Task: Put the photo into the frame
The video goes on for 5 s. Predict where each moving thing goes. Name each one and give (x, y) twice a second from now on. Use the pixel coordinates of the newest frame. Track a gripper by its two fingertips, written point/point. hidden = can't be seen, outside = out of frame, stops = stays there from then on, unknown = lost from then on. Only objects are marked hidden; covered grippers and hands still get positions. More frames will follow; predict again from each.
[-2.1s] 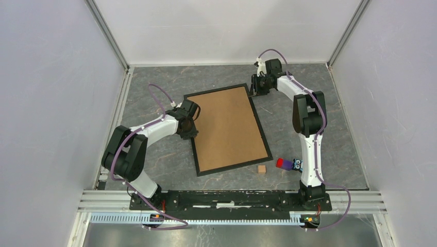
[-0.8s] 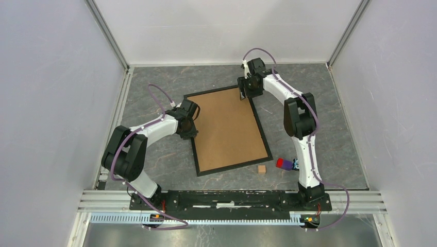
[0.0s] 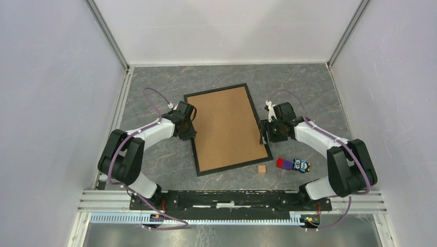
black picture frame with brown backing: (225, 128) (226, 125) (219, 121) (220, 123) (220, 125) (221, 126) (220, 128) (220, 133) stops
robot's left gripper: (192, 139)/(194, 138) (195, 139)/(197, 137) (204, 148)/(206, 147) (209, 158)/(224, 155) (181, 114)/(197, 104) (169, 107)/(182, 96) (172, 122)/(183, 115) (173, 142)/(186, 134) (173, 140)/(182, 135) (172, 141)/(177, 139) (173, 140)/(177, 139)
robot's right gripper: (260, 142)/(272, 140) (257, 133)/(267, 133) (241, 103)/(253, 102) (242, 103)/(255, 101) (262, 131)/(276, 132) (261, 130)/(272, 133) (254, 121)/(264, 123) (253, 118)/(264, 118) (259, 121)/(270, 121) (261, 120)/(271, 121) (265, 117)/(271, 118)

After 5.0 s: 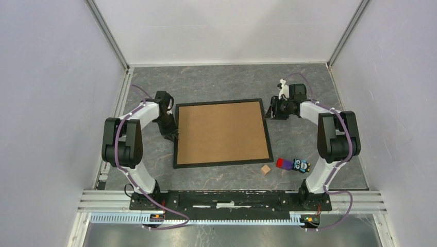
robot's right gripper: (265, 117)/(270, 117) (264, 115)/(268, 116) (263, 115)/(267, 116) (263, 115)/(266, 116) (258, 109)/(262, 109) (255, 108)/(263, 106) (272, 110)/(280, 109) (261, 116)/(267, 116) (258, 106)/(262, 106) stops

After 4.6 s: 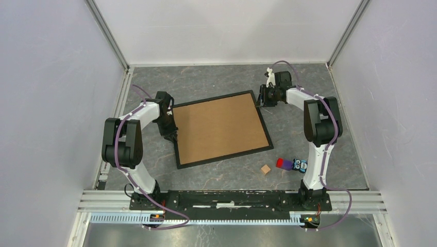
robot's right gripper: (256, 106)/(260, 106) (256, 106)/(260, 106) (255, 106)/(259, 105) (251, 107)/(256, 105) (269, 104)/(278, 103) (267, 132)/(270, 132) (267, 131)/(270, 131) (266, 131)/(268, 131) (264, 131)/(267, 131) (261, 130)/(264, 130) (249, 115)/(256, 114)

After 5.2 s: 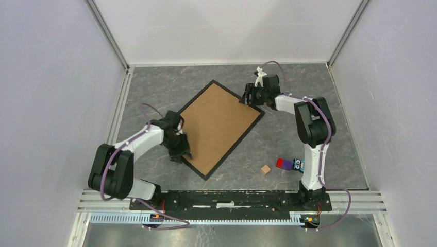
black picture frame with brown backing: (210, 128) (204, 134) (204, 134) (209, 139) (213, 141) stops
robot's left gripper: (183, 161)/(192, 158) (182, 123)/(200, 117) (168, 118)/(184, 111) (172, 134)/(185, 128) (172, 138)/(187, 132) (173, 138)/(182, 135) (179, 138)/(181, 138) stops
robot's right gripper: (239, 101)/(248, 101) (240, 103)/(254, 100) (250, 134)/(260, 134) (239, 132)/(248, 133) (245, 123)/(255, 124) (247, 118)/(258, 118) (251, 115)/(258, 116) (249, 113)/(254, 114) stops

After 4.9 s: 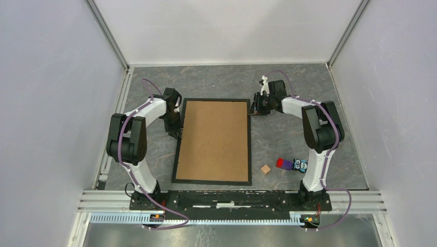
robot's right gripper: (249, 113)/(252, 114) (249, 115)/(253, 116) (249, 115)/(252, 115) (248, 115)/(252, 115) (249, 115)/(253, 115) (249, 115)/(252, 115) (248, 115)/(252, 115) (242, 107)/(246, 107) (243, 106)/(252, 105) (246, 107)/(254, 107) (248, 125)/(253, 124)

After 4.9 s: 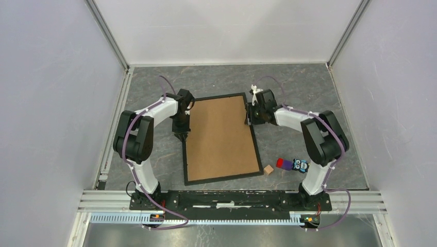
robot's left gripper: (183, 140)/(185, 140) (187, 138)/(188, 138) (184, 128)/(191, 128) (186, 130)/(190, 130) stops
robot's right gripper: (246, 122)/(252, 122) (254, 130)/(265, 129) (256, 113)/(272, 112) (257, 114)/(268, 114) (258, 114)/(266, 115) (257, 114)/(265, 114) (257, 114)/(265, 115) (255, 112)/(263, 112) (253, 108)/(261, 106) (251, 106)/(259, 101) (259, 106)/(270, 103)

